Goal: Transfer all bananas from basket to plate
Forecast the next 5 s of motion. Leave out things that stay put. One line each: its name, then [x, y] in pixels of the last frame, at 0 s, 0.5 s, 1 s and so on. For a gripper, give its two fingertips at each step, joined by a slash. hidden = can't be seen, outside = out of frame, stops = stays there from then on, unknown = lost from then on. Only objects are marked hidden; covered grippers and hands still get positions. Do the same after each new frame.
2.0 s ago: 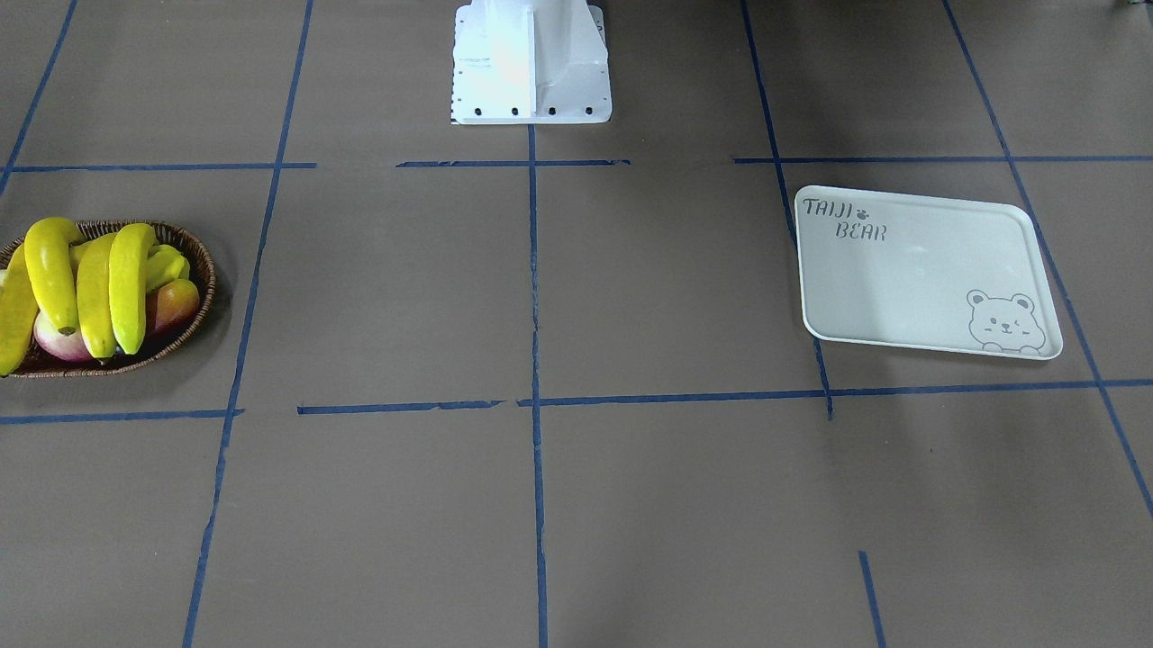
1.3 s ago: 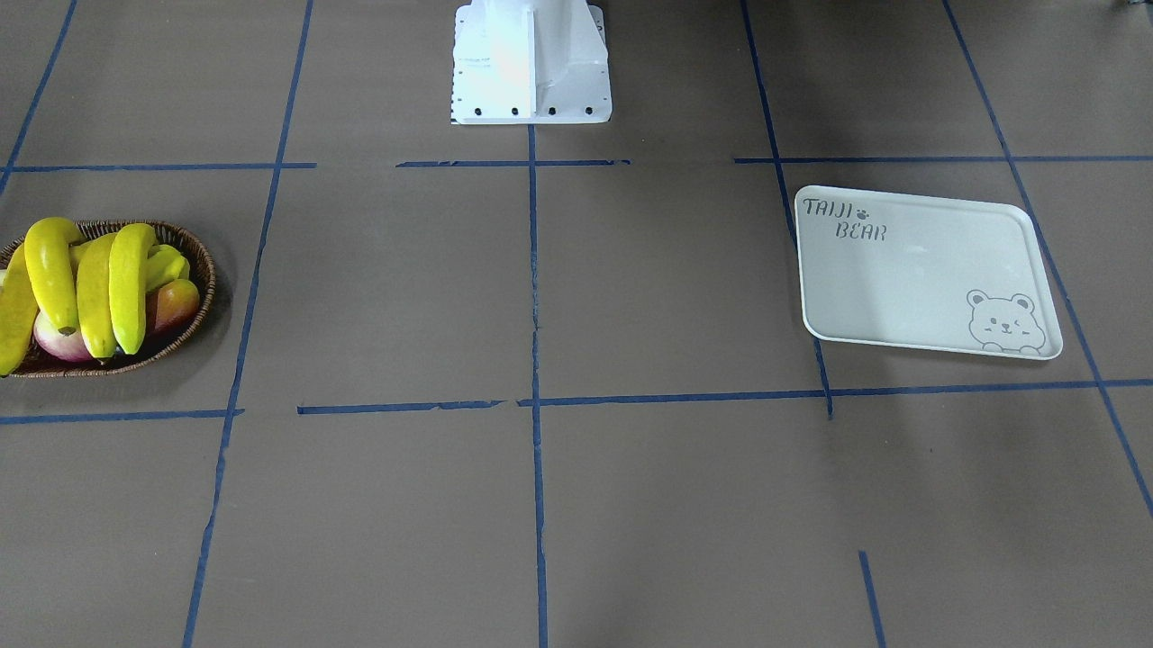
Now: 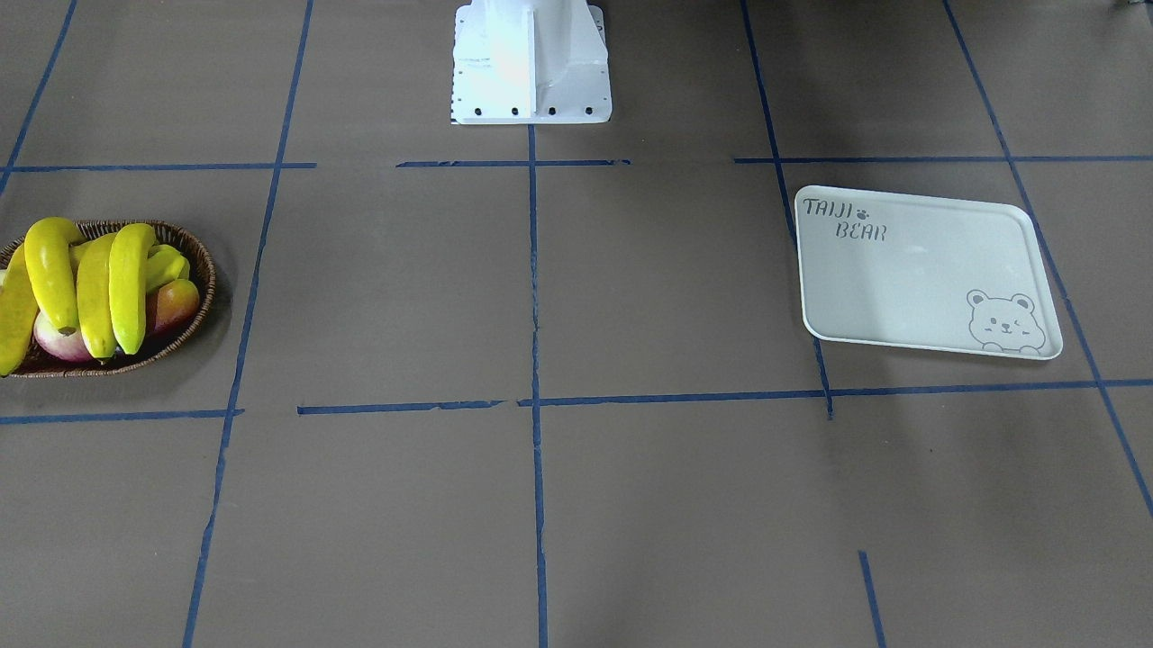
yellow banana: [128, 284] [128, 284] [128, 284] [128, 284] [128, 284] [128, 284] [127, 284] [120, 276] [112, 268] [105, 259] [168, 258]
robot's right gripper: outside outside outside outside [53, 331]/outside [148, 323]/[62, 330] [174, 307]/[92, 309] [168, 301]/[92, 301] [146, 300]/[113, 301] [120, 283]/[86, 284] [174, 257]/[141, 260]

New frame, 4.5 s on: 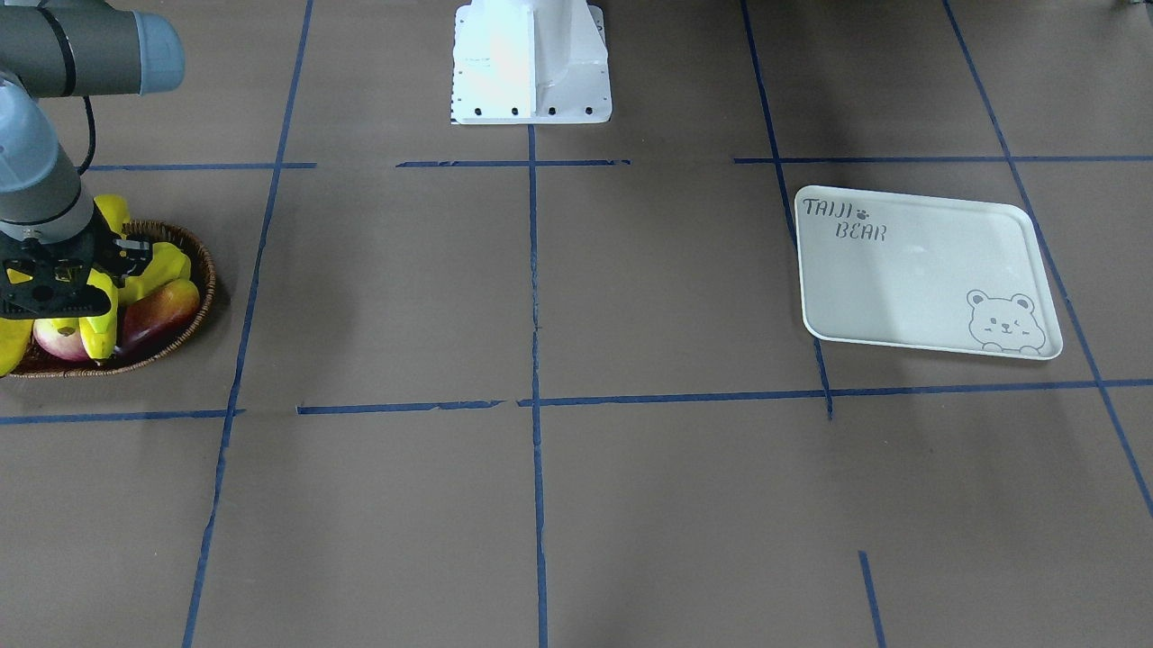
yellow banana: [104, 259] [170, 258] [235, 257] [300, 256] [367, 244] [435, 231] [480, 224] [486, 223] [501, 207] [515, 191] [512, 186]
robot's left gripper: outside outside outside [1092, 319]/[1053, 322] [861, 291]/[836, 306] [709, 237]/[698, 269] [597, 212]/[582, 250] [570, 199]/[555, 239] [552, 197]/[536, 236] [542, 196]/[526, 230] [536, 206]/[527, 226]
robot's right gripper: [121, 281]/[86, 283] [177, 257]/[144, 260] [260, 274]/[228, 279] [338, 268]/[308, 275] [420, 232]/[394, 241] [456, 219]/[430, 229] [467, 220]/[440, 230] [471, 220]/[443, 230] [499, 199]/[472, 210] stops

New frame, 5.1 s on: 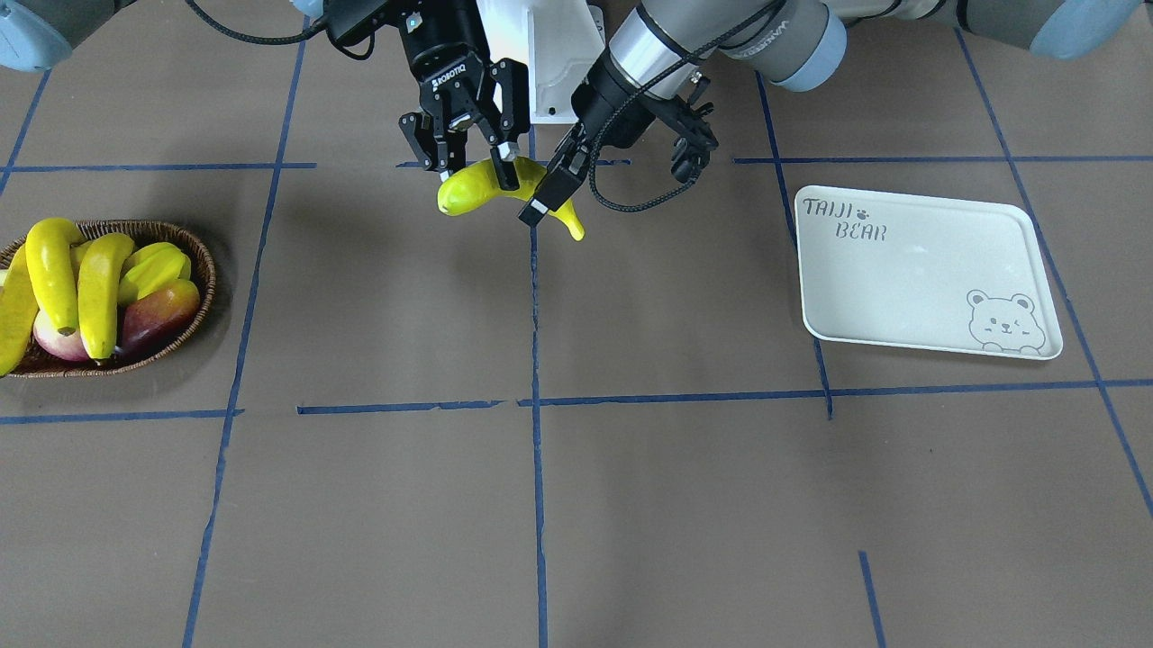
yellow banana: [512, 185] [567, 199] [623, 213] [679, 227] [788, 231] [903, 233] [965, 241] [998, 251] [997, 265] [995, 279] [994, 279]
robot's left gripper: [536, 205]/[526, 225] [541, 212]/[534, 229] [592, 248]/[586, 266] [696, 261]/[687, 277] [839, 256]/[822, 264] [965, 265]/[941, 268] [1007, 300]/[983, 299] [1039, 303]/[1014, 301] [1046, 298]/[1020, 296] [1065, 295]/[1005, 290] [1081, 288]/[1023, 282]
robot's right gripper: [508, 191]/[475, 206] [524, 163]/[455, 196] [526, 118]/[456, 161] [517, 92]/[440, 135] [476, 133]/[396, 166] [468, 145]/[389, 175] [468, 149]/[388, 178] [468, 149]/[389, 179] [467, 149]/[388, 179] [460, 155]/[381, 183] [385, 204]/[300, 223]

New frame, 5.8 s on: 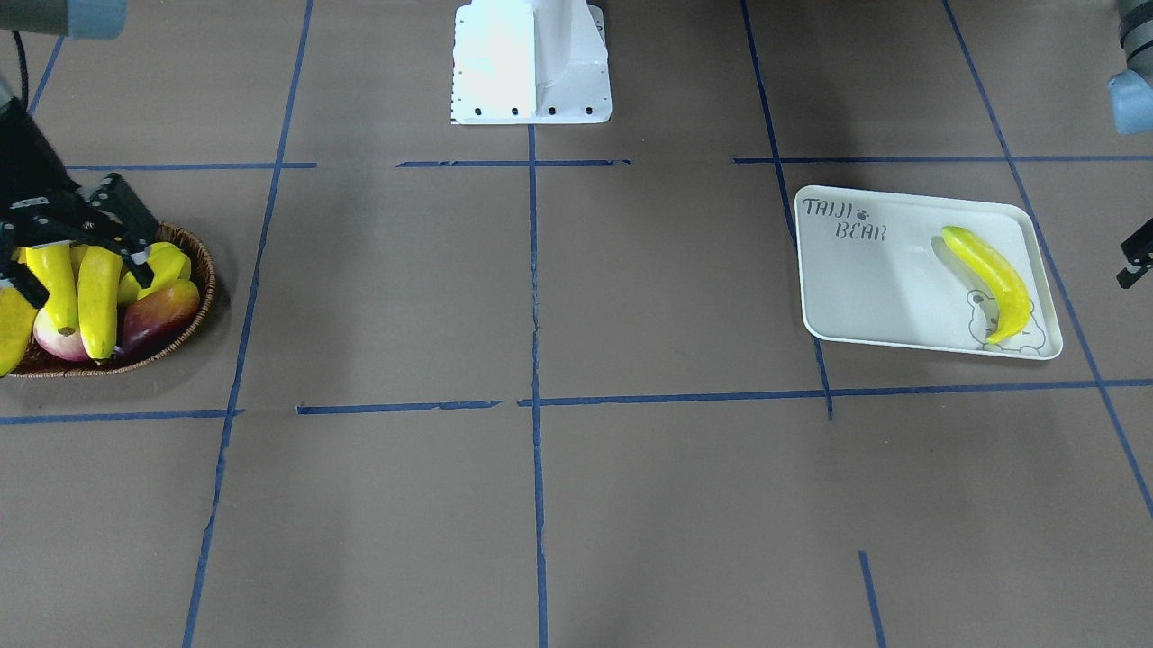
yellow banana: [50, 270] [50, 270] [50, 270] [50, 270] [50, 270] [48, 272] [54, 273] [144, 259] [235, 246] [330, 233] [438, 220]
robot's left gripper: outside/[1120, 283] outside/[1137, 285] outside/[1136, 283] outside/[1131, 277] outside/[1128, 276] outside/[1128, 276] outside/[1122, 273] outside/[1118, 273] [1148, 286]/[1091, 283] [1035, 295]/[990, 301] [898, 287]/[868, 311]
robot's right gripper: [151, 283]/[53, 302] [66, 305]/outside [62, 288]/outside [87, 266]/[17, 281] [85, 261]/[25, 276] [76, 266]/[39, 276] [50, 255]/[13, 265] [60, 228]/[20, 241] [173, 220]/[130, 233] [362, 228]/[323, 241] [477, 209]/[438, 223]

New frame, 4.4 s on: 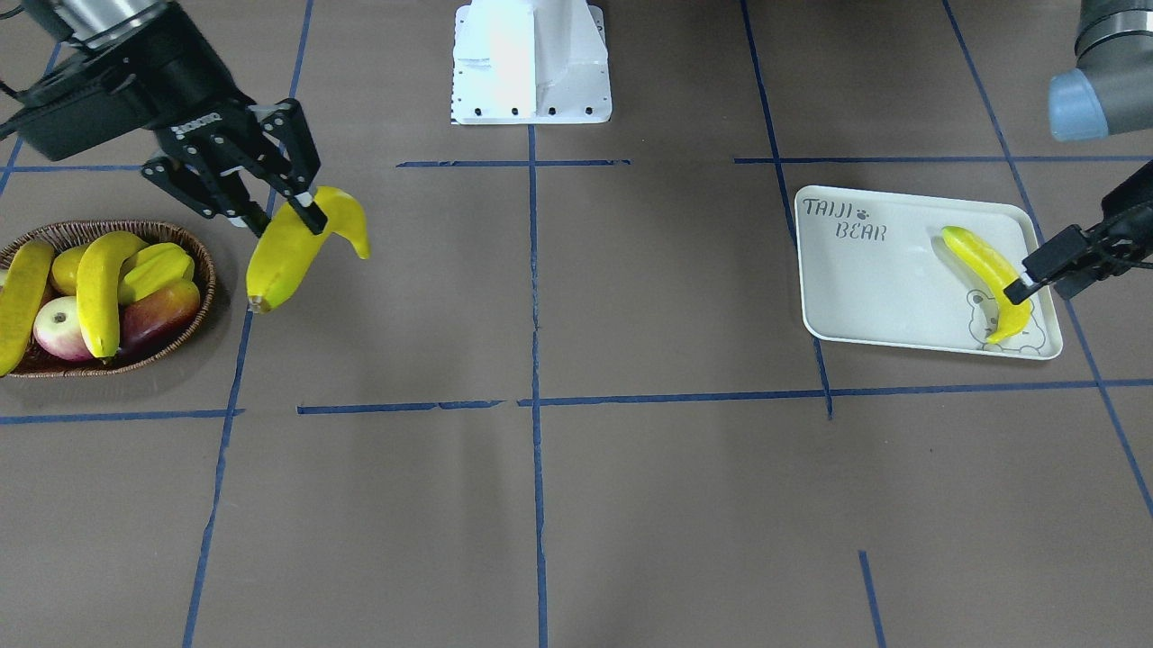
yellow banana: [303, 236] [410, 223] [516, 211] [541, 211] [546, 207] [549, 202] [552, 199] [568, 209] [584, 219] [649, 228] [759, 236]
robot's left gripper: [1070, 294]/[1022, 298] [928, 290]/[893, 310] [810, 268]/[786, 305] [674, 223]/[651, 264] [613, 211]/[589, 252] [588, 200]/[562, 239] [575, 213]/[561, 233] [578, 217]/[566, 236] [591, 230]/[580, 250] [657, 259]/[646, 278] [788, 284]/[773, 296]
robot's right gripper: [318, 227]/[279, 240] [453, 217]/[415, 231] [525, 190]/[487, 204] [556, 188]/[517, 201] [565, 182]/[526, 195] [570, 179]/[530, 192] [570, 177]/[531, 190] [585, 159]/[514, 184] [579, 115]/[498, 152] [550, 78]/[469, 122] [496, 134]/[412, 168]

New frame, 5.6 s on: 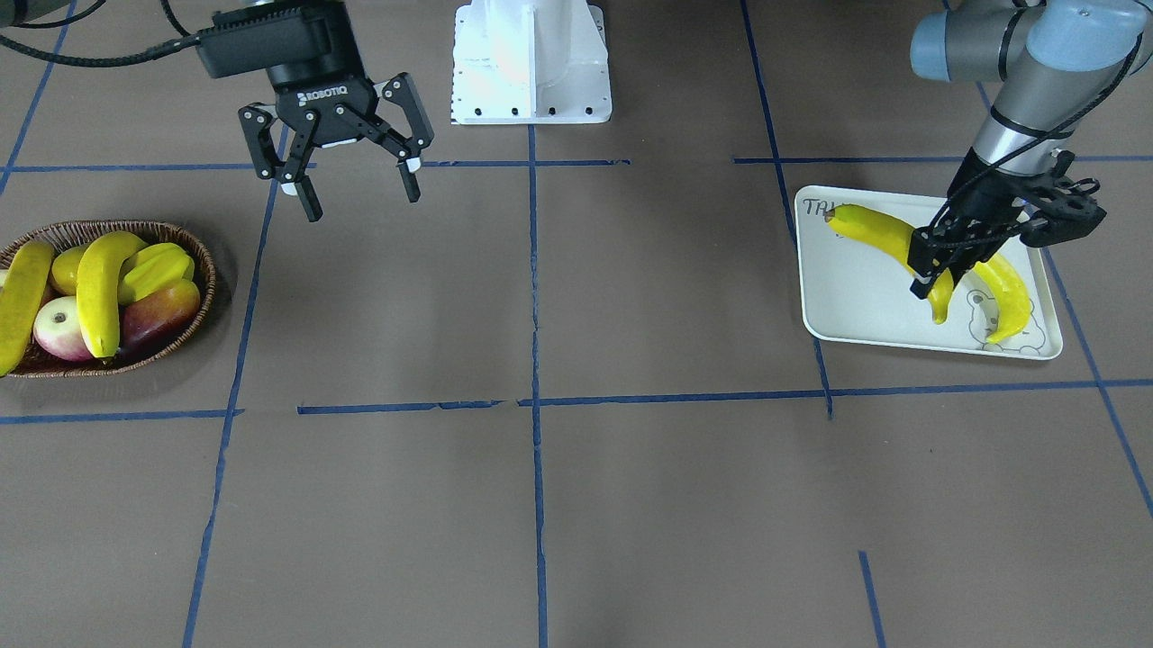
yellow banana: [899, 247] [925, 253] [951, 259] [964, 267] [959, 277] stops
robot's left gripper: [940, 290]/[916, 296] [1007, 294]/[979, 300] [1021, 306]/[993, 311] [1013, 301]/[979, 306] [1025, 285]/[960, 287] [1002, 261]/[937, 263] [989, 252]/[922, 253] stops
robot's right gripper: [412, 201]/[322, 219] [355, 237]/[264, 254] [324, 253]/[231, 270] [297, 258]/[204, 276] [245, 286]/[152, 305] [147, 297]/[58, 317] [118, 308]/[37, 320] [145, 304]/[72, 315] [136, 299]/[73, 309] [124, 301]/[85, 308] [107, 292]/[73, 298]

